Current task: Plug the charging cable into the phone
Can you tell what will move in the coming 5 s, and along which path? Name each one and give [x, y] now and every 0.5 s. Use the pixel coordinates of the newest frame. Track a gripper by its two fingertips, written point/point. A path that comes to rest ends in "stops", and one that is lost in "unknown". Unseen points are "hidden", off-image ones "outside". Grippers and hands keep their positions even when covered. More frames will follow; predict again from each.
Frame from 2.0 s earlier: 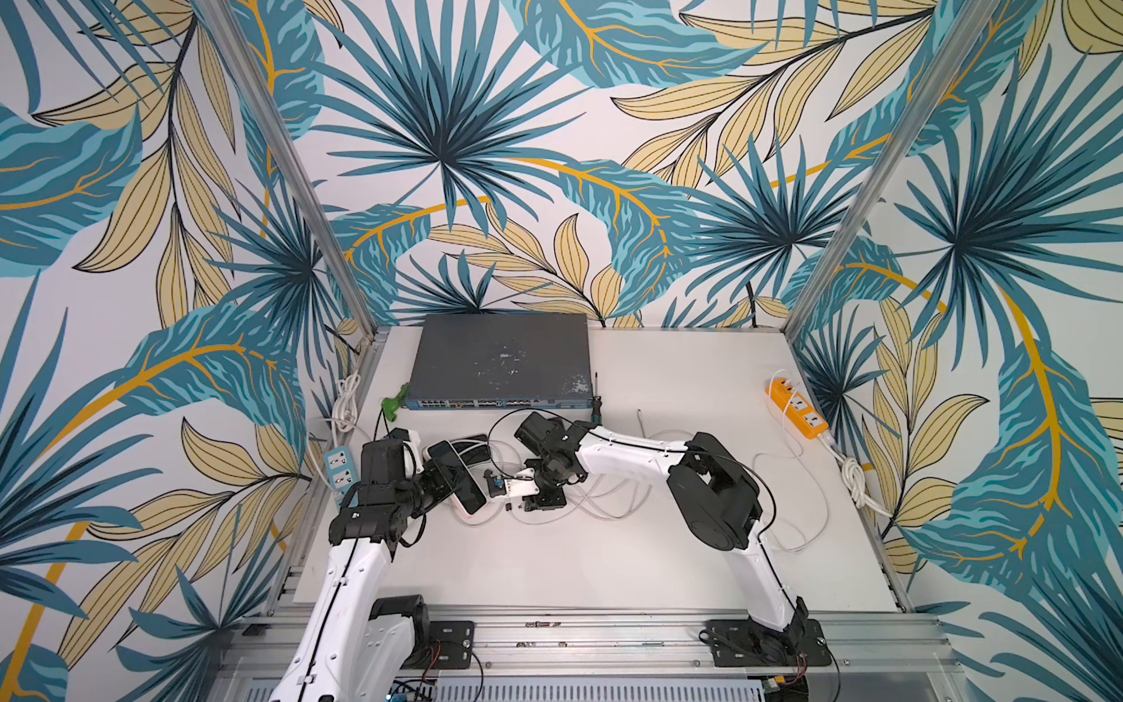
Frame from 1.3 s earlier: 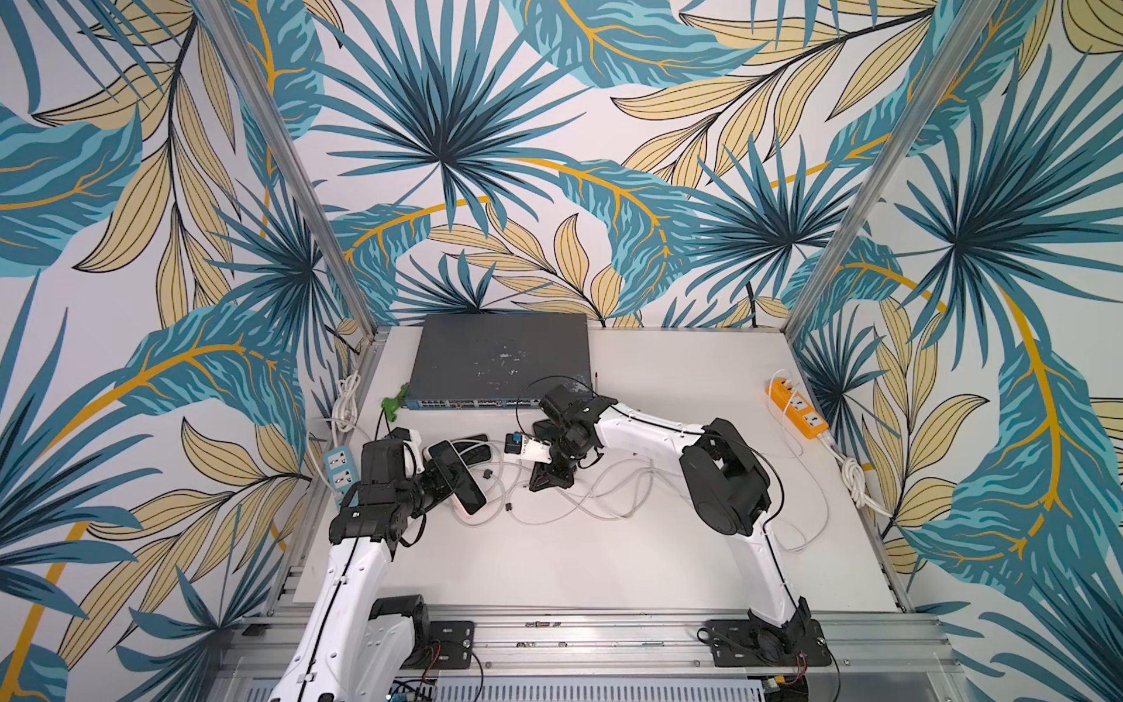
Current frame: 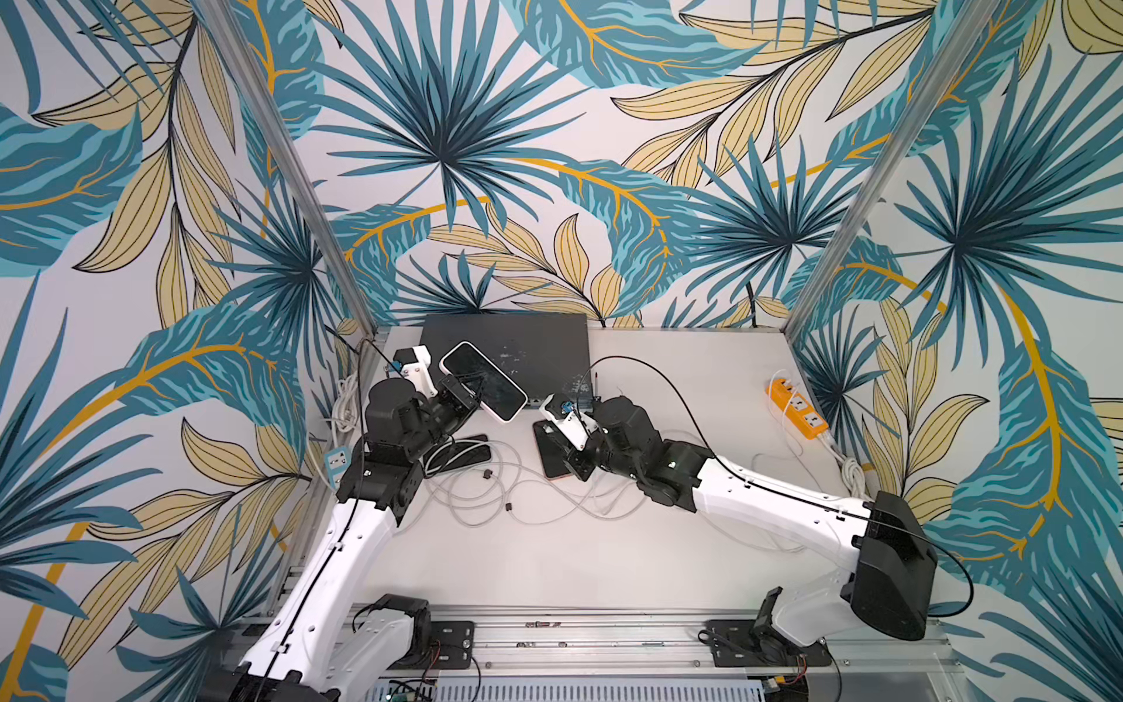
phone in white case: [483, 381] [483, 382] [483, 383] [483, 384] [483, 385] [485, 387] [486, 390] [488, 390] [490, 390] [500, 400] [509, 409]
left gripper: [483, 383]/[481, 393] [483, 383]/[481, 393] [483, 383]/[481, 393] [483, 384]/[481, 394] [483, 385]/[482, 395] [486, 386]/[484, 397] [488, 388]/[486, 398] [490, 388]/[488, 398] [491, 388]/[490, 398] [501, 398]/[498, 408] [508, 405]/[504, 416]
right gripper: [547, 432]/[551, 437] [537, 423]/[540, 428] [528, 416]/[531, 421] [525, 416]/[528, 421] [523, 417]/[526, 422] [523, 419]/[526, 424] [523, 421]/[526, 426] [523, 421]/[526, 426] [525, 421]/[528, 426] [530, 410]/[536, 425] [540, 404]/[549, 427]

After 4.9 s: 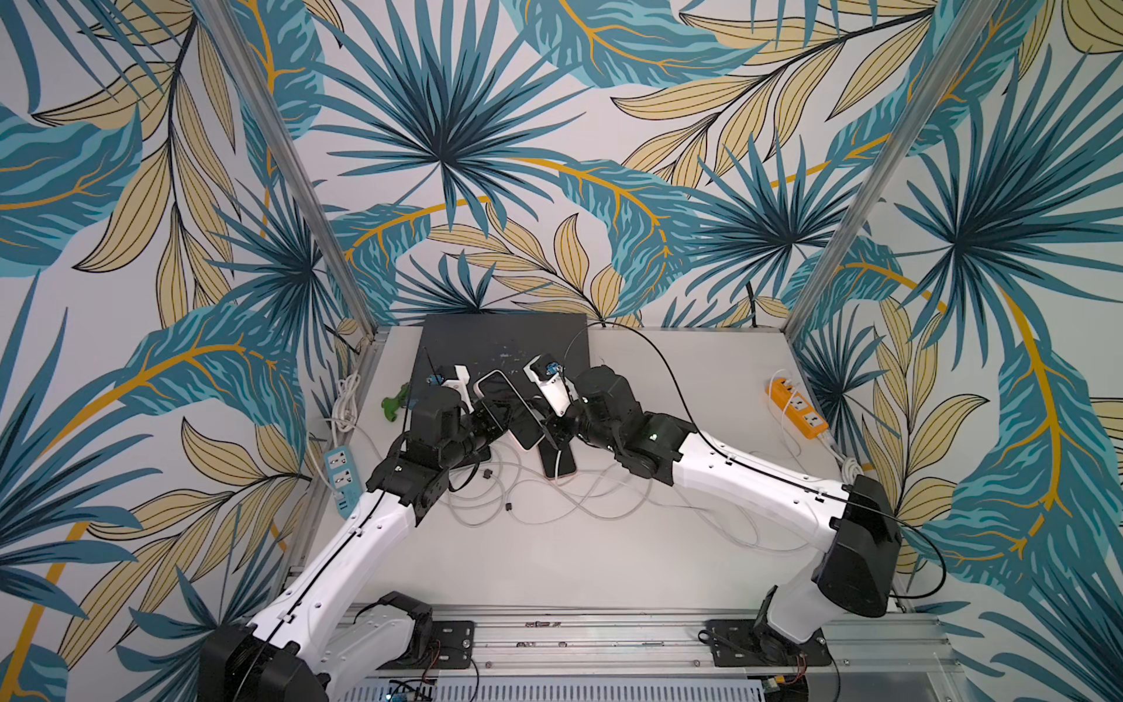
phone in white case: [509, 409] [500, 413] [492, 422] [483, 435] [479, 444] [479, 447] [479, 448] [479, 448] [480, 448] [483, 415] [498, 353]
left gripper: [509, 405]/[505, 416] [500, 412]/[496, 422] [492, 421]/[488, 432] [483, 433]/[480, 444] [479, 441]/[475, 452] [479, 443]/[475, 454] [479, 444]/[475, 455] [479, 444]/[475, 455] [480, 444]/[477, 455] [483, 413]/[480, 424] [501, 351]/[494, 364]
right gripper: [533, 402]/[542, 425] [564, 409]/[574, 432] [592, 418]/[603, 440] [588, 423]/[600, 440] [578, 420]/[594, 429] [574, 420]/[591, 425] [575, 424]/[589, 427] [577, 428]/[585, 430] [575, 426]/[581, 429] [570, 403]/[575, 407] [566, 398]/[569, 403]

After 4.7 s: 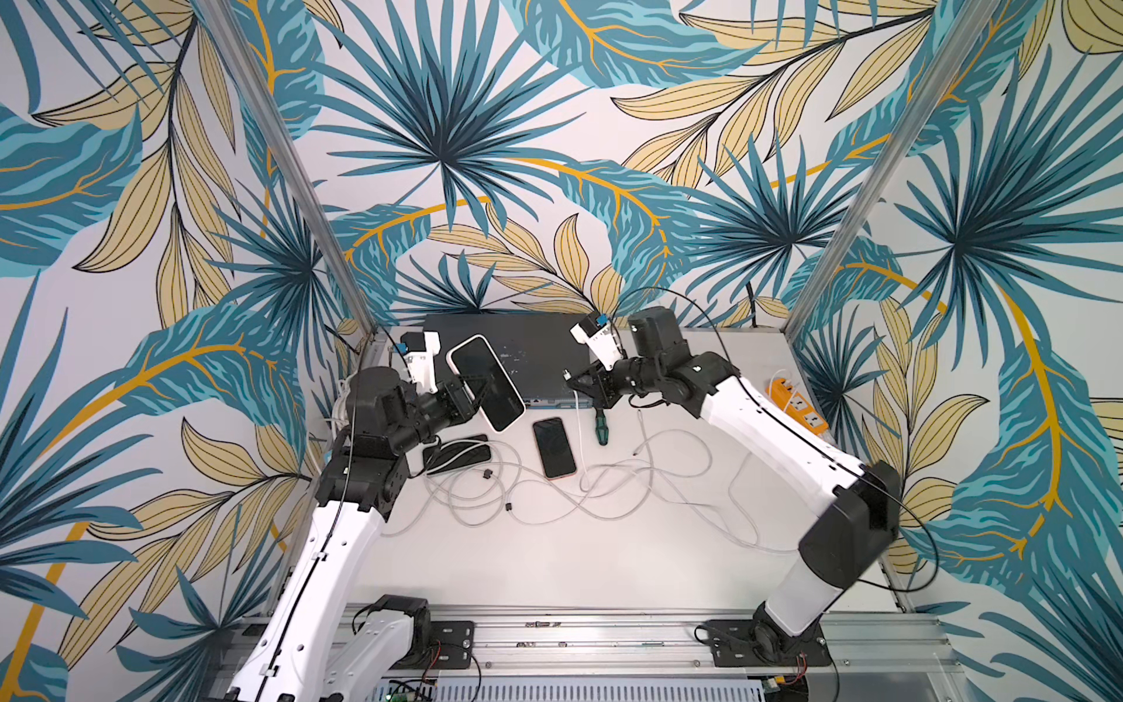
phone in white case: [486, 383] [505, 333] [530, 323] [539, 333] [542, 339] [543, 339] [544, 339] [543, 337] [539, 337] stops
left gripper: [486, 383]/[483, 393] [511, 330]/[502, 344] [539, 318]/[526, 330] [548, 326]/[536, 337] [549, 330]/[537, 342] [549, 331]/[537, 342] [549, 331]/[537, 342] [549, 330]/[537, 341] [546, 329]/[534, 339] stops
right gripper: [567, 381]/[570, 386] [565, 409]/[568, 414] [556, 407]/[560, 412] [553, 404]/[556, 409] [553, 404]/[556, 409] [552, 404]/[555, 410] [551, 405]/[555, 410] [552, 404]/[556, 409] [553, 401]/[556, 406] stops

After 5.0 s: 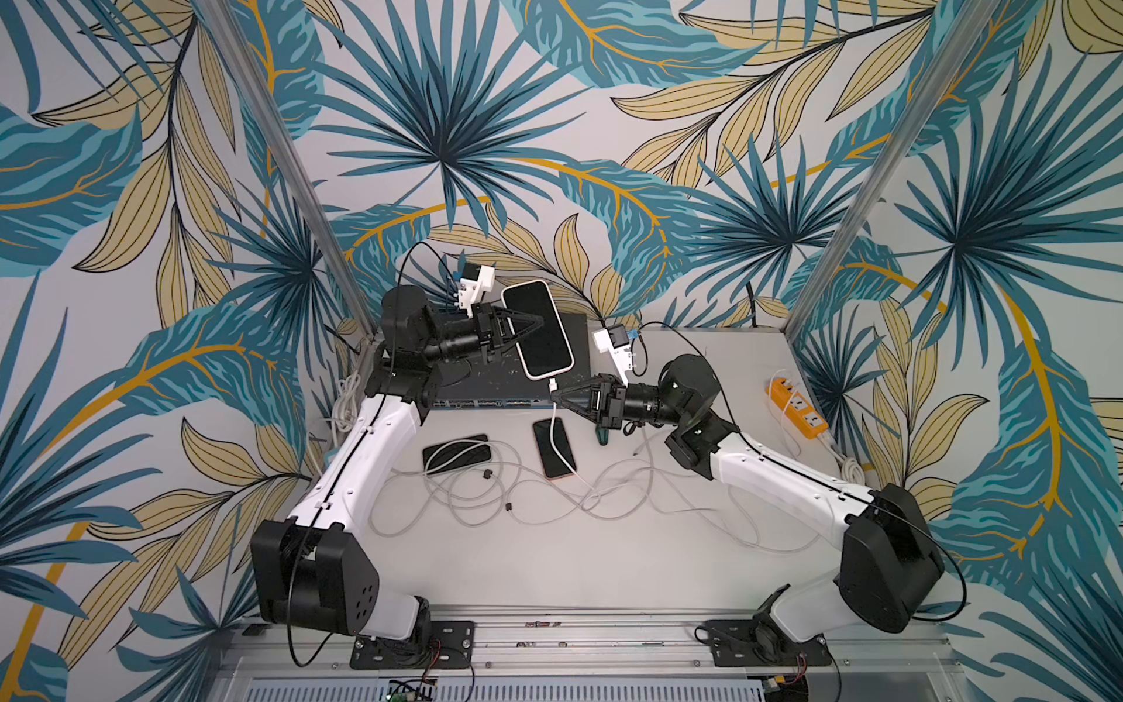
phone in white case: [537, 330] [537, 330] [537, 330] [539, 333] [542, 336] [543, 339] [565, 348] [616, 367] [635, 400] [616, 406] [609, 408]
white charging cable: [528, 483] [528, 483] [528, 483] [528, 483] [528, 484] [528, 484] [534, 486] [550, 491] [554, 498] stops
left gripper: [544, 321]/[533, 332] [544, 321]/[533, 332] [544, 321]/[533, 332] [546, 325]/[535, 335] [549, 329]/[537, 338] [551, 332]/[539, 341] [569, 340]/[559, 348] [616, 358]/[609, 364] [637, 390]/[629, 395] [621, 395]/[611, 400] [615, 397]/[604, 402]
right gripper: [551, 393]/[555, 398] [555, 390]/[558, 395] [553, 391]/[556, 397] [554, 394]/[557, 399] [554, 396]/[558, 401] [555, 397]/[559, 403] [591, 396]/[599, 412] [678, 395]/[698, 428] [705, 424]/[733, 458] [687, 412]/[712, 434] [653, 414]/[675, 423]

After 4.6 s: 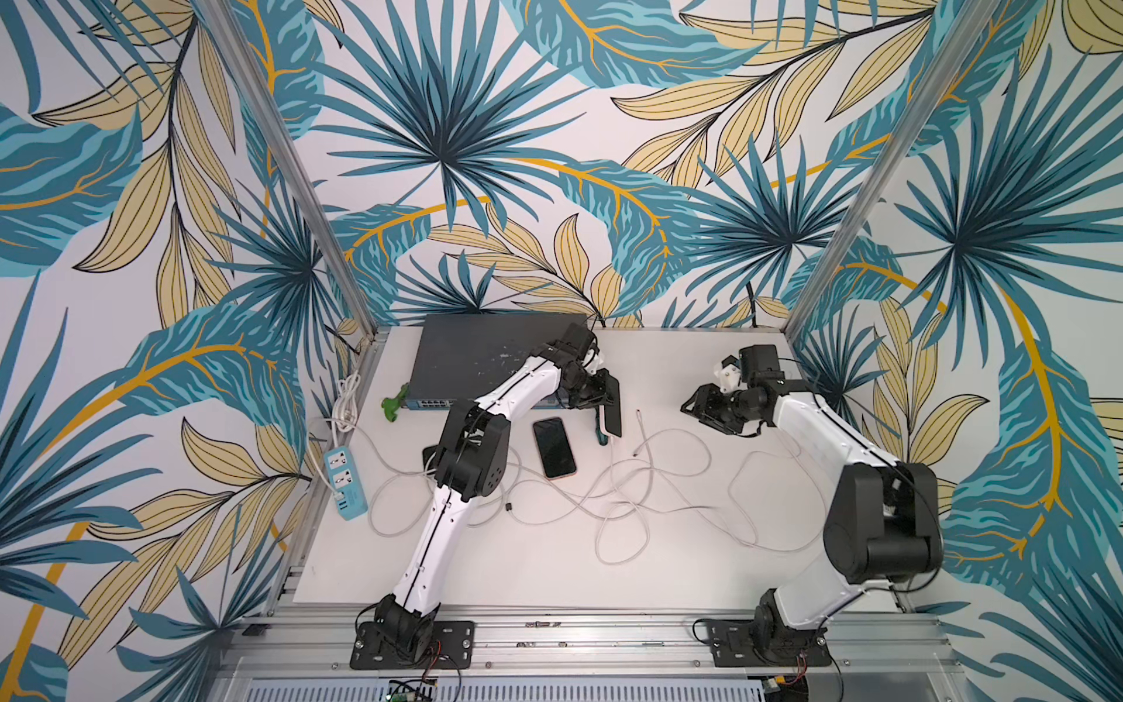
left gripper: [616, 395]/[605, 400] [614, 398]/[604, 403] [616, 401]/[606, 406] [621, 402]/[611, 407] [639, 409]/[607, 412] [628, 408]/[583, 412] [596, 423]/[546, 428] [585, 441]/[527, 449] [583, 445]/[529, 453] [579, 444]/[535, 448] [577, 434]/[552, 436]
right gripper: [683, 407]/[705, 426] [646, 416]/[667, 422] [640, 421]/[654, 424] [654, 421]/[662, 423] [688, 422]/[697, 425] [681, 419]/[692, 422] [677, 421]/[689, 425] [673, 428]/[685, 431] [670, 429]/[682, 432] [659, 411]/[671, 416] [617, 385]/[631, 394]

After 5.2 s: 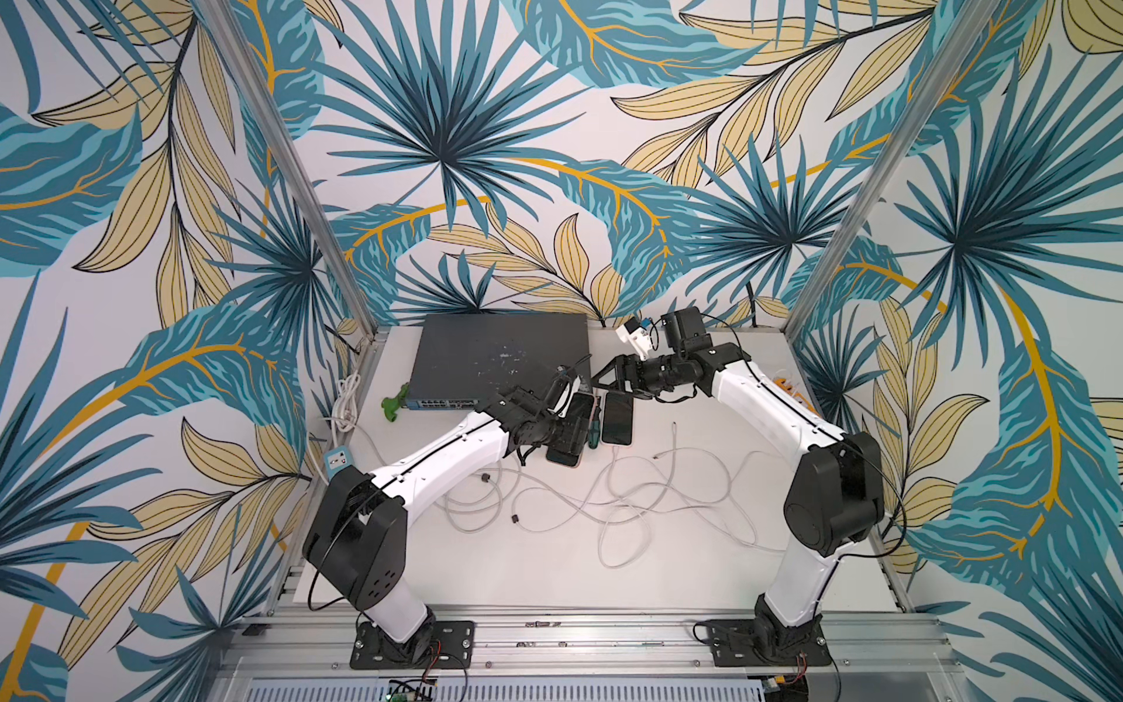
phone in pink case: [570, 428] [572, 430] [574, 426] [583, 428] [586, 431] [580, 431] [556, 430] [538, 438] stops
left gripper: [577, 426]/[563, 432] [579, 428]/[565, 433] [581, 425]/[568, 432] [590, 426]/[577, 433] [597, 430]/[583, 436] [588, 428]/[576, 434] [560, 425]/[550, 432] [541, 433]/[532, 440] stops
right gripper: [591, 381]/[605, 390] [581, 388]/[593, 395] [584, 388]/[595, 397] [589, 388]/[604, 399] [593, 388]/[608, 401] [600, 389]/[616, 401] [635, 401]/[650, 411] [656, 447]/[671, 457] [660, 465]/[673, 474] [659, 461]/[669, 468] [658, 453]/[667, 458]

